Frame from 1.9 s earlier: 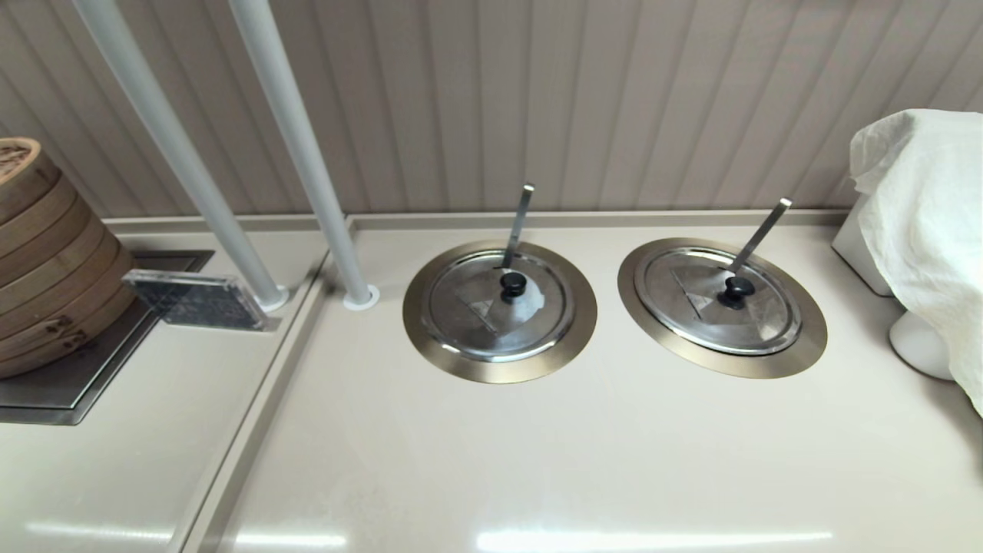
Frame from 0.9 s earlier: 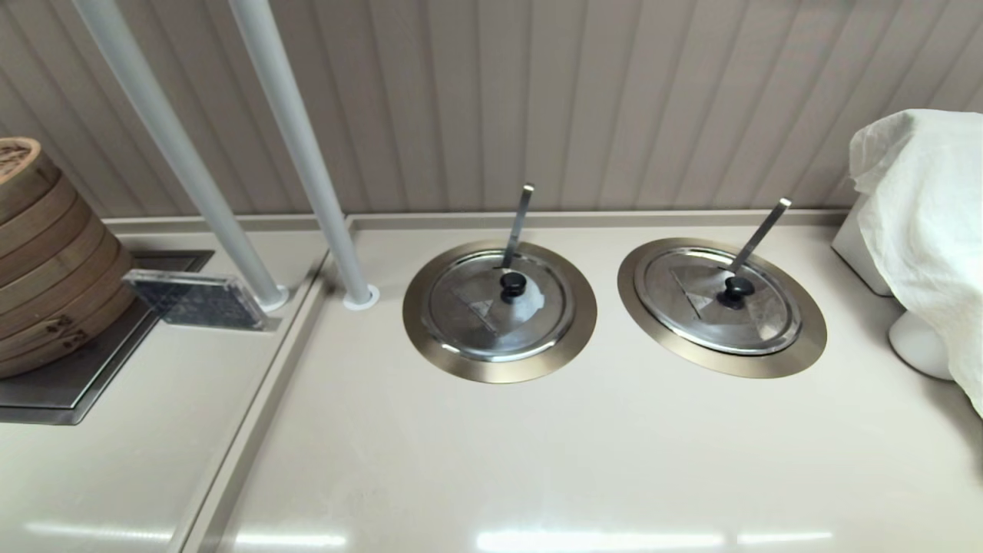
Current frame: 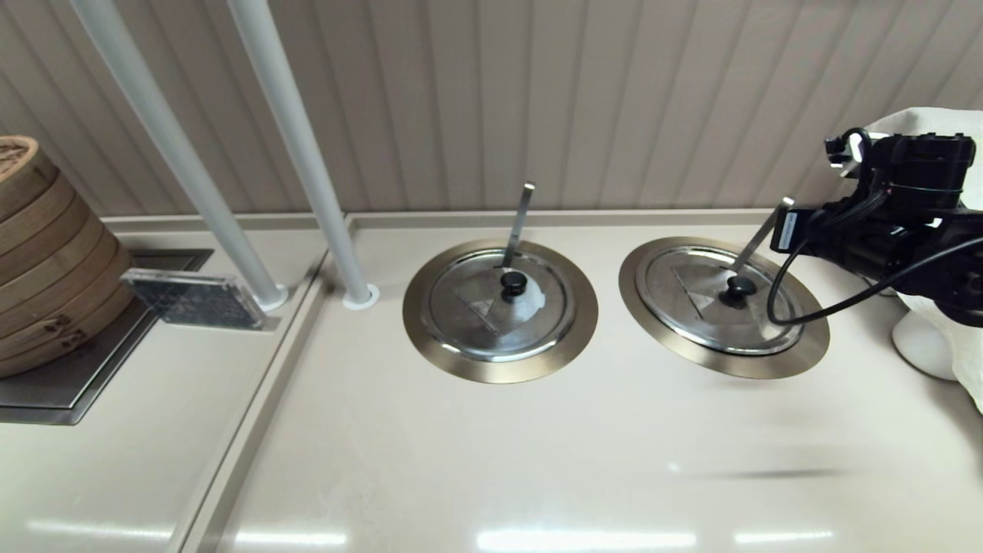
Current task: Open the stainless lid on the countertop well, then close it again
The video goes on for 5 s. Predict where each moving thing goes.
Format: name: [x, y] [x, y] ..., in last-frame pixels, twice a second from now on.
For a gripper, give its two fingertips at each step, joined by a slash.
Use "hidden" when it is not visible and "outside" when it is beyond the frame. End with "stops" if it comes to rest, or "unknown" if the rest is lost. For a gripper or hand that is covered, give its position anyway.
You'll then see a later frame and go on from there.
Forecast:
robot's right gripper: [791, 222]/[792, 222] [763, 239]/[795, 242] [732, 257]/[785, 265] [719, 272]/[778, 281] [711, 266]/[771, 278] [702, 277]/[762, 288] [695, 277]/[755, 288] [695, 270]/[754, 281] [692, 272]/[751, 284] [692, 264]/[751, 273] [690, 274]/[748, 282]

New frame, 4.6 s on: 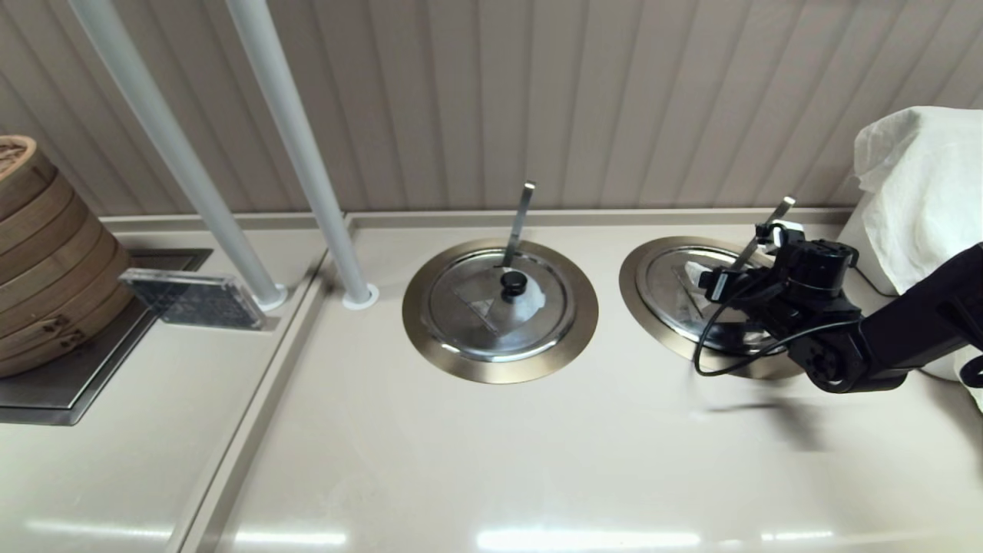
robot's right gripper: [692, 266]/[751, 274] [690, 273]/[748, 281] [691, 269]/[749, 278] [692, 264]/[751, 273] [689, 265]/[745, 276] [689, 269]/[745, 280] [689, 271]/[745, 282] [691, 261]/[748, 273] [689, 256]/[746, 267] [684, 249]/[742, 260] [678, 250]/[737, 260]

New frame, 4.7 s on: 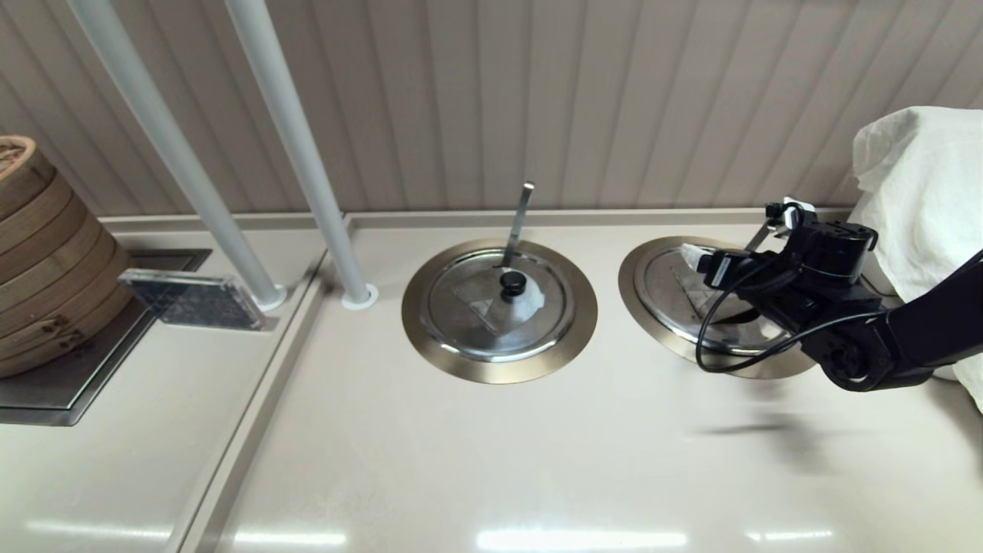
robot's right gripper: [681, 251]/[740, 261] [678, 249]/[737, 259] [676, 243]/[736, 253] [667, 245]/[727, 253] [657, 245]/[721, 252] [641, 251]/[704, 256] [629, 257]/[694, 261] [621, 255]/[686, 258] [612, 248]/[679, 250] [679, 233]/[746, 243] [715, 241]/[779, 256]

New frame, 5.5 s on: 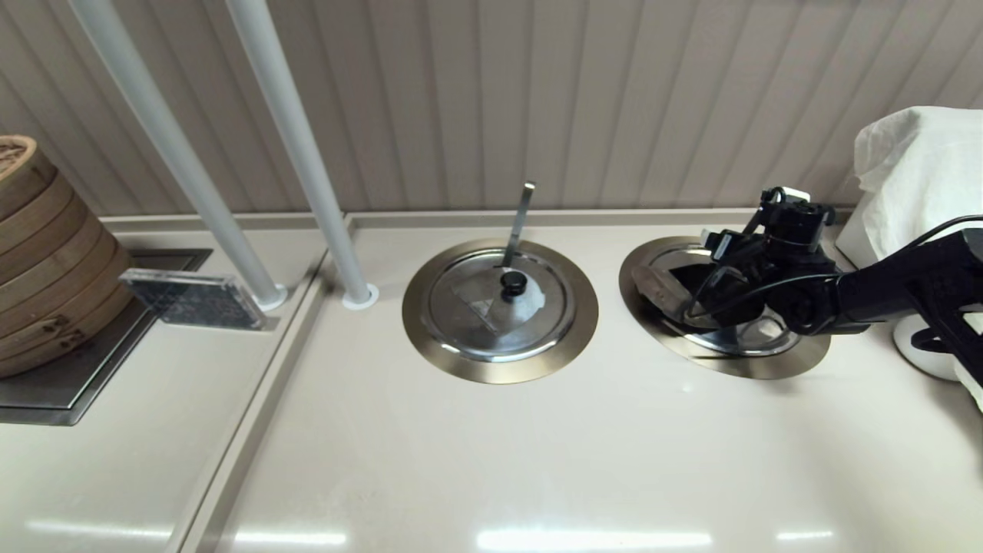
robot's right gripper: [707, 230]/[766, 247] [702, 231]/[760, 247] [701, 235]/[759, 251] [706, 236]/[754, 249] [731, 237]/[734, 238] [735, 233]/[736, 234] [749, 217]/[751, 217] [735, 228]/[755, 233] [717, 230]/[760, 242] [706, 231]/[756, 247] [705, 233]/[756, 250]

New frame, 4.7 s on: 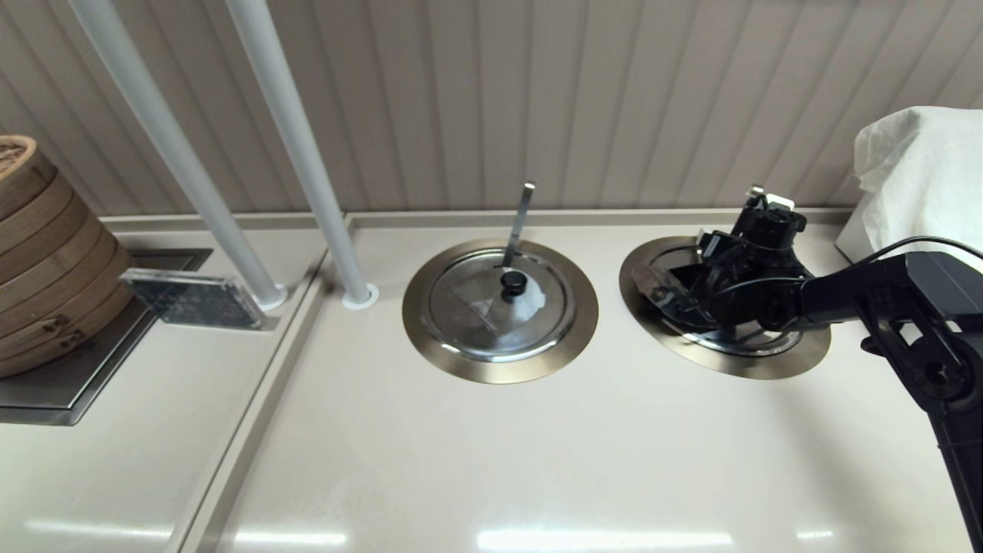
steel ladle: [720, 257] [724, 258] [728, 258] [736, 256] [751, 257] [759, 254] [739, 250] [762, 249] [756, 240] [770, 249] [760, 233]
robot's right gripper: [706, 232]/[757, 249] [713, 238]/[748, 249] [734, 232]/[736, 233] [741, 218]/[743, 219] [747, 221]/[749, 222] [763, 219]/[765, 219] [751, 208]/[753, 209] [770, 207]/[772, 208] [769, 194]/[771, 195] [774, 208]/[776, 209] [776, 185]/[778, 186]

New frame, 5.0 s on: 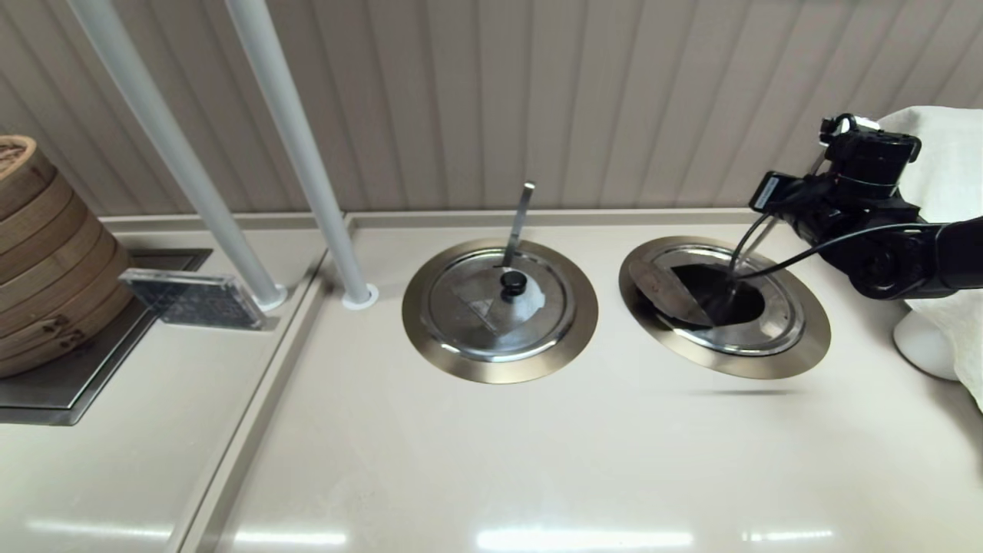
steel ladle: [760, 233] [756, 235] [751, 237] [748, 240] [760, 251] [759, 256] [744, 258] [728, 258] stops
robot's right gripper: [776, 185]/[778, 186] [763, 193]/[765, 194] [781, 196]/[784, 197] [762, 194]/[764, 194] [772, 212]/[775, 212] [769, 212]/[771, 213] [754, 214]/[769, 217] [738, 210]/[784, 220] [699, 214]/[763, 220] [647, 328]/[711, 294] [641, 327]/[704, 290]

